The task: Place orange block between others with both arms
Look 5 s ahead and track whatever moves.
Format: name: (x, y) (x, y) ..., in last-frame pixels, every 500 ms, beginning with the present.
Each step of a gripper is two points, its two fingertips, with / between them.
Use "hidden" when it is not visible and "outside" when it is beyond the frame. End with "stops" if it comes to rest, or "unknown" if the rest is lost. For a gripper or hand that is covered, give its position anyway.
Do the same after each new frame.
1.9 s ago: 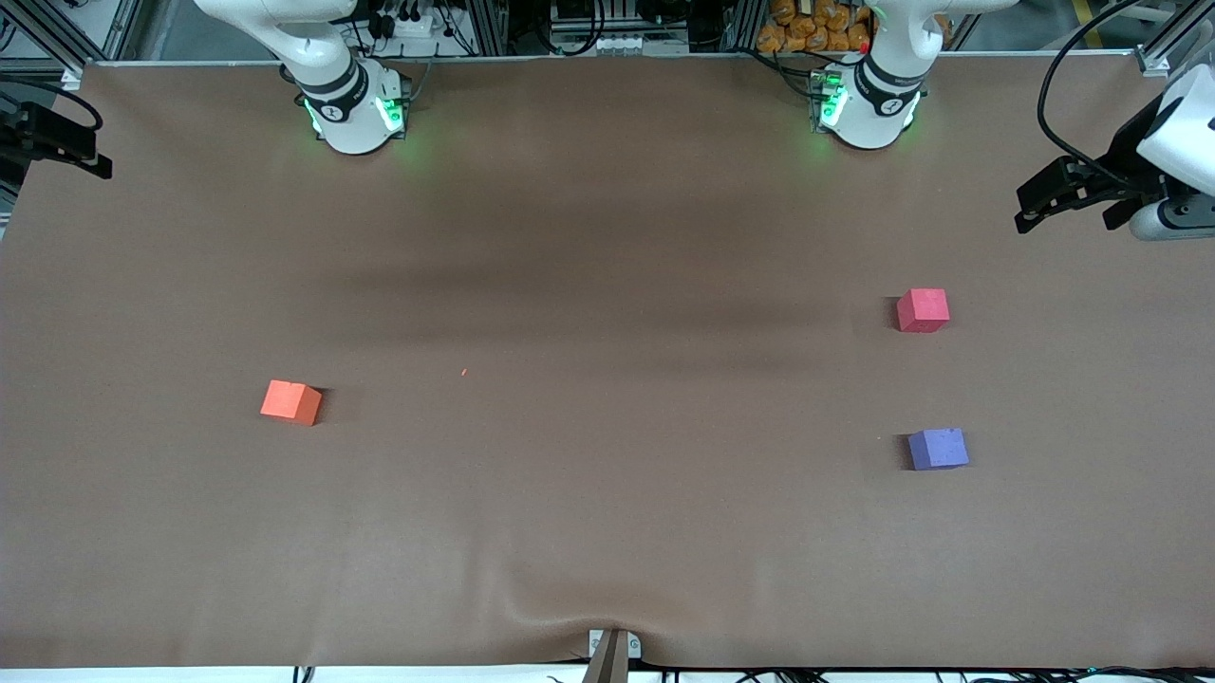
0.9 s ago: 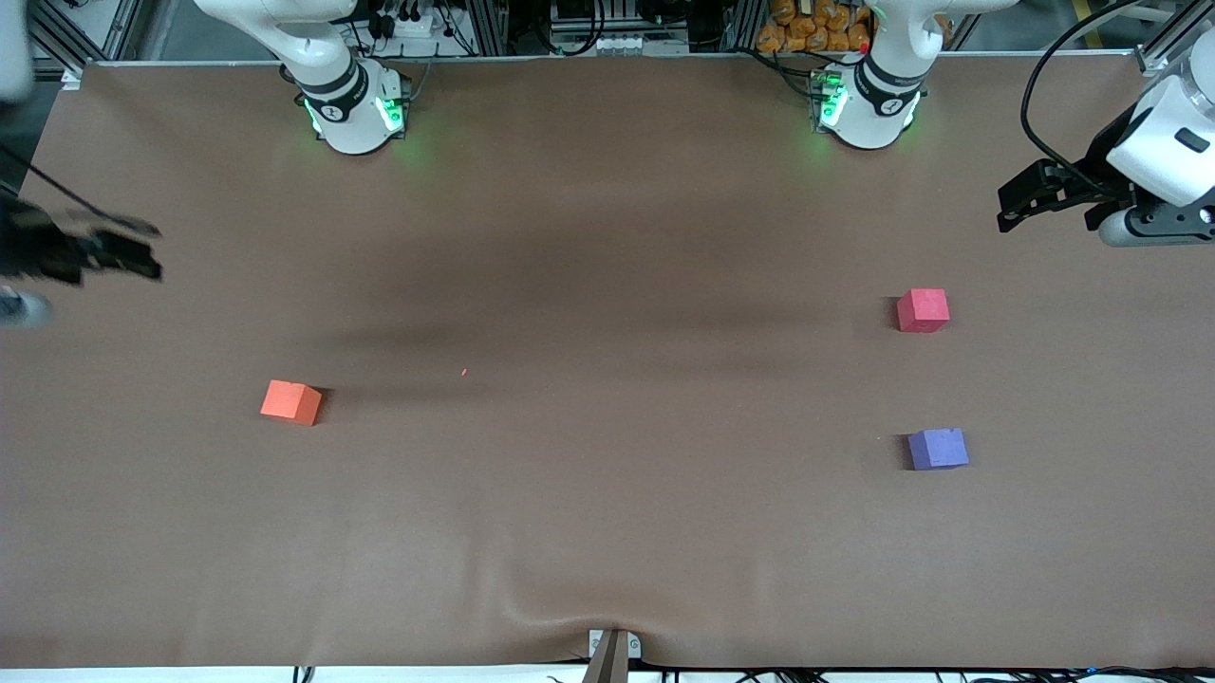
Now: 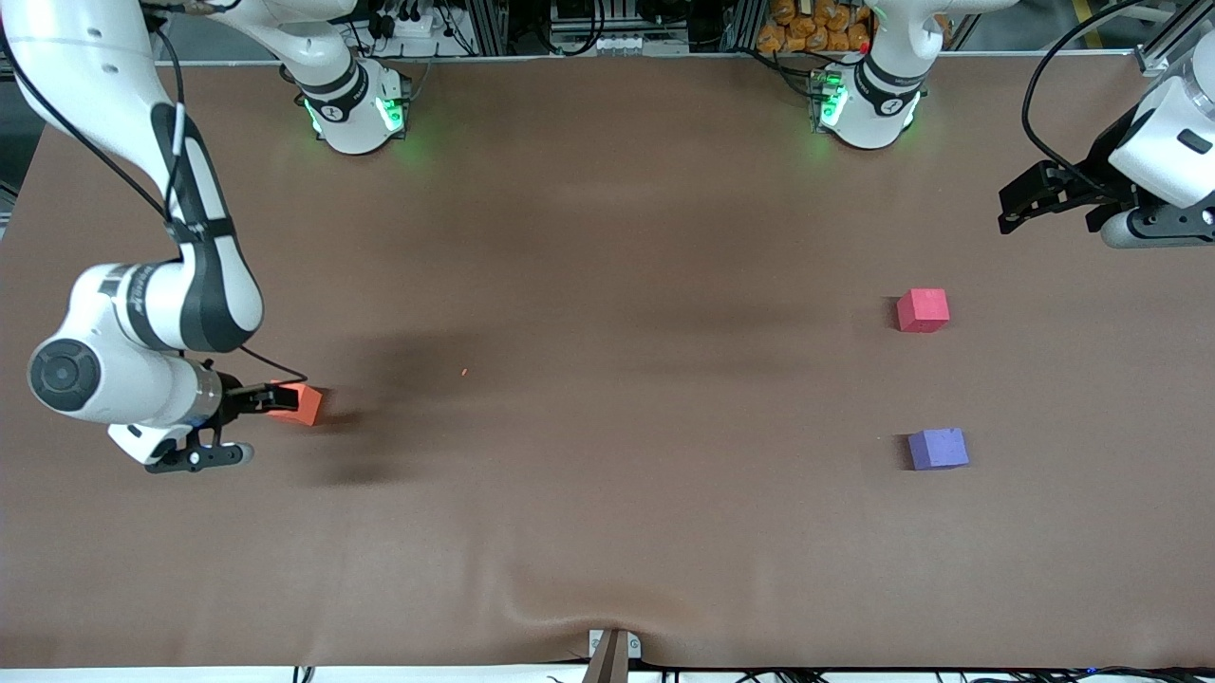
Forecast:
orange block: (292, 402) (292, 402) (292, 402) (292, 402) (292, 402) (350, 421) (487, 388) (589, 343) (637, 326) (648, 326) (660, 325)
robot's right gripper: (236, 412)/(291, 406) (235, 416)/(287, 413) (247, 413)/(297, 411) (259, 410)/(306, 410) (271, 410)/(300, 410) (297, 441)/(326, 441) (476, 391)/(505, 392) (577, 350)/(604, 347) (624, 327)/(651, 322) (646, 328)/(674, 326) (628, 340)/(676, 336)

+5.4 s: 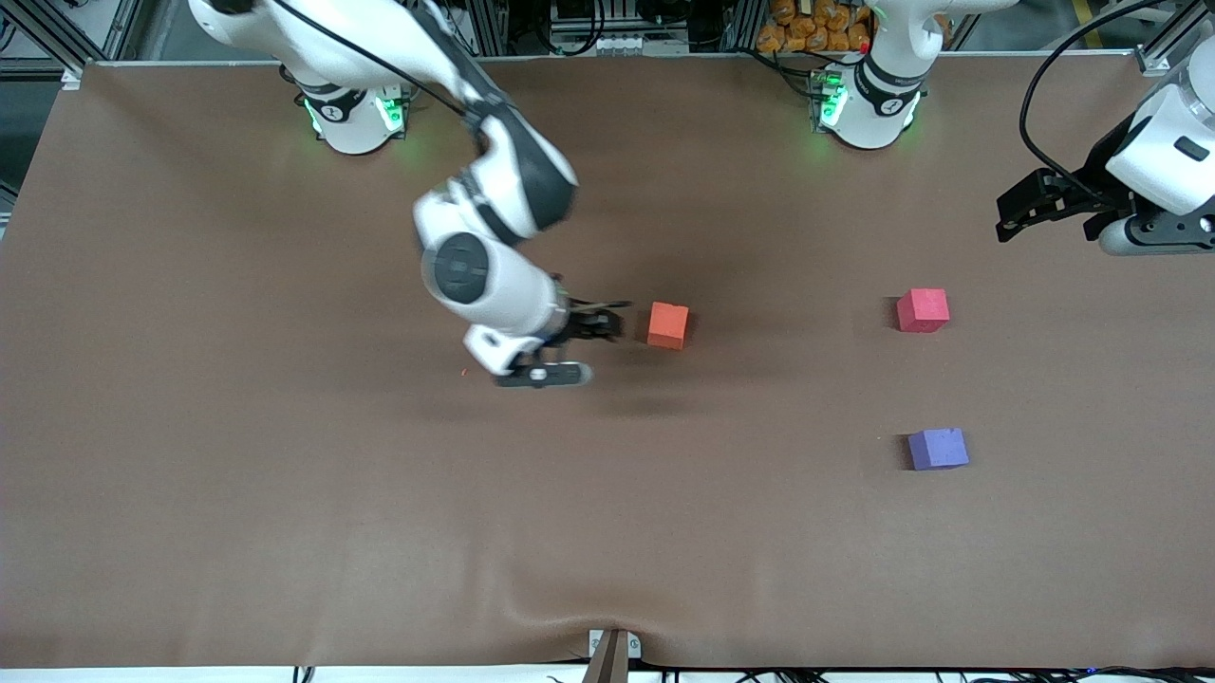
robot's left gripper: (1002, 236)/(1082, 234) (1004, 236)/(1084, 234) (1004, 238)/(1084, 236) (1003, 238)/(1083, 236) (997, 240)/(1077, 239) (995, 242)/(1075, 240) (996, 243)/(1076, 242) (967, 242)/(1046, 244) (774, 281)/(842, 289) (638, 310)/(694, 314) (632, 318)/(683, 321)
robot's right gripper: (553, 338)/(607, 334) (339, 286)/(404, 287) (166, 229)/(241, 223) (71, 217)/(153, 213) (45, 210)/(126, 207) (29, 210)/(110, 206) (40, 212)/(119, 206) stops

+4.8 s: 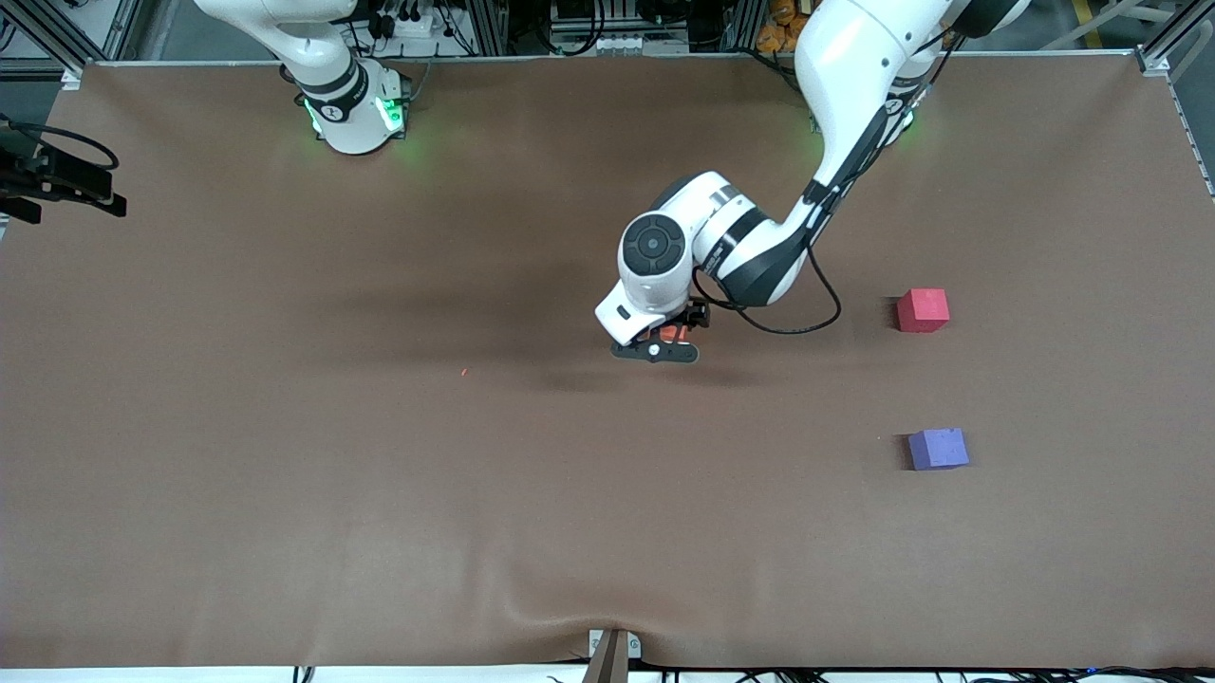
orange block: (668, 324) (668, 324) (668, 324) hidden hidden hidden (940, 369) (934, 372) stops
robot's left gripper: (633, 318)/(685, 322) (634, 315)/(684, 318) (642, 313)/(689, 316) (647, 327)/(678, 329) (711, 368)/(743, 366) (855, 370)/(889, 368) (933, 372)/(965, 373) (921, 373)/(951, 375) stops

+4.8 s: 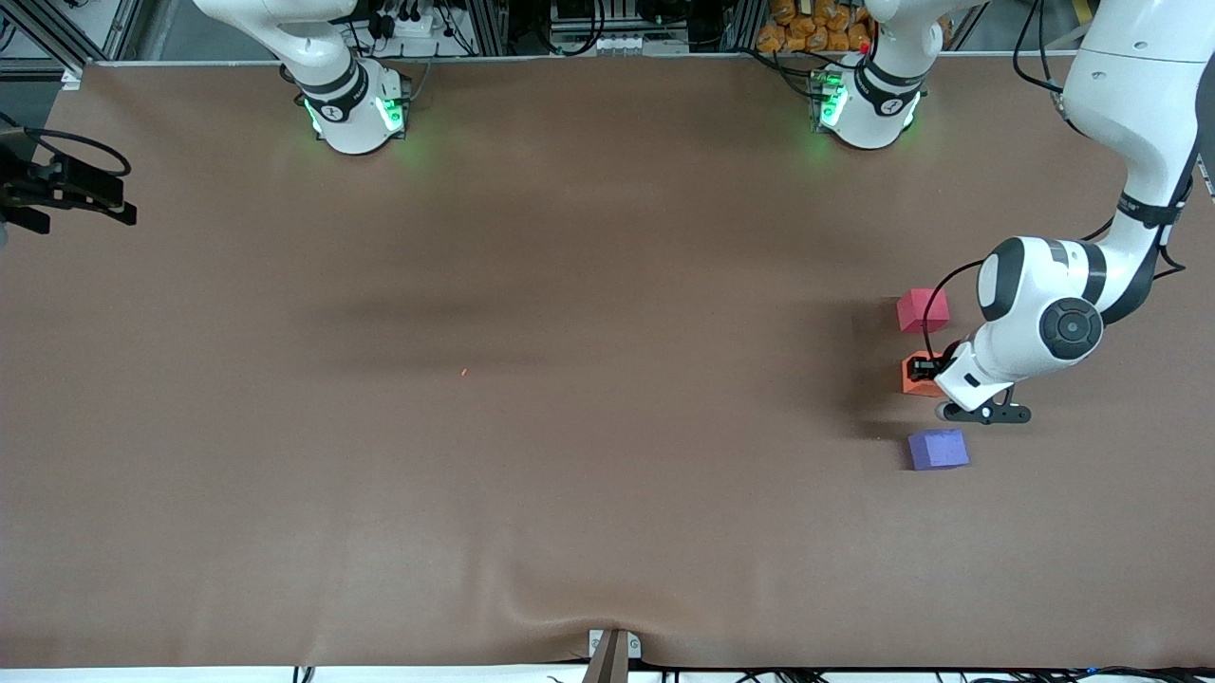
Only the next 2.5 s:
robot's left gripper: (913, 377)/(943, 378) (915, 379)/(945, 380) (924, 396)/(978, 398) (1006, 390)/(1081, 390) (1035, 277)/(1123, 276) (1021, 223)/(1102, 222)
robot's right gripper: (51, 225)/(131, 217) (55, 226)/(135, 217) (54, 226)/(135, 216) (53, 226)/(134, 216) (51, 223)/(132, 214) (47, 195)/(128, 186)

